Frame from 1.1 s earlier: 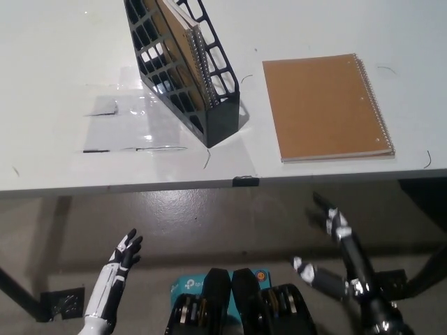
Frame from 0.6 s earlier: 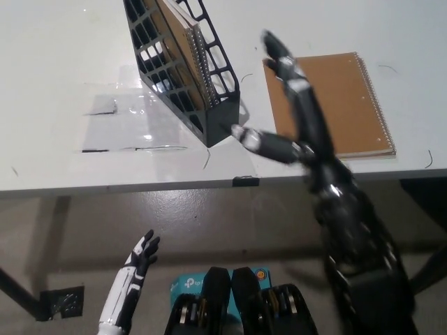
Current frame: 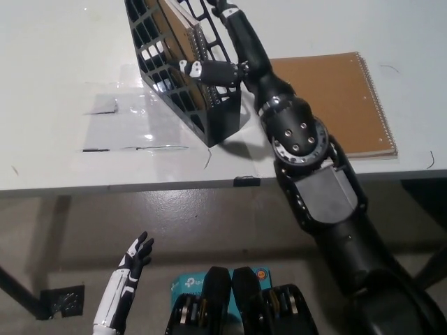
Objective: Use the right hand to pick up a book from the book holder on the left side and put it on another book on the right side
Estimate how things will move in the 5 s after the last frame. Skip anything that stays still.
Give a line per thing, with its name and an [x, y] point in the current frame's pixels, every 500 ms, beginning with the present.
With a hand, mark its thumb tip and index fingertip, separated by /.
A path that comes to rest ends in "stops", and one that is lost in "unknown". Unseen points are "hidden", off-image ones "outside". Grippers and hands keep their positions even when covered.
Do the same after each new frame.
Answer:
brown spiral notebook: [177, 46] [177, 46] [177, 46] [177, 46] [178, 45] [179, 42] [186, 33] [203, 21] [229, 7] [288, 4] [312, 20]
left robot hand: [149, 259]/[145, 232] [149, 258]/[145, 231] [152, 256]/[148, 230] [154, 255]/[151, 230] [154, 252]/[152, 226] [154, 248]/[153, 223] [154, 248]/[153, 223] [155, 248]/[153, 223] [156, 250]/[153, 224] [155, 255]/[152, 229] [155, 263]/[150, 234]
right robot hand: [171, 64]/[208, 0] [168, 65]/[204, 0] [166, 66]/[196, 0] [172, 71]/[197, 4] [181, 64]/[198, 17] [186, 52]/[210, 20] [205, 17]/[233, 3] [241, 0]/[262, 0] outside outside outside

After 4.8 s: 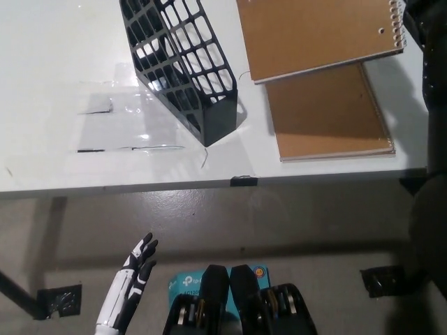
brown spiral notebook: [316, 7] [308, 41] [320, 59] [332, 73] [332, 86] [329, 97] [337, 98] [323, 112] stops
left robot hand: [155, 262]/[150, 234] [154, 264]/[150, 236] [154, 265]/[149, 236] [154, 266]/[148, 237] [155, 267]/[149, 237] [155, 267]/[149, 238] [156, 269]/[148, 239] [158, 272]/[149, 240] [158, 273]/[149, 240] [151, 256]/[148, 230] [156, 226]/[153, 200]
right robot hand: outside [349, 0]/[342, 0] [361, 0]/[352, 10] [371, 5]/[361, 22] [369, 20]/[360, 37] [366, 32]/[358, 49] [374, 36]/[364, 53] [379, 53]/[363, 64] [393, 39]/[375, 55] [378, 0]/[405, 0] [364, 45]/[398, 7]

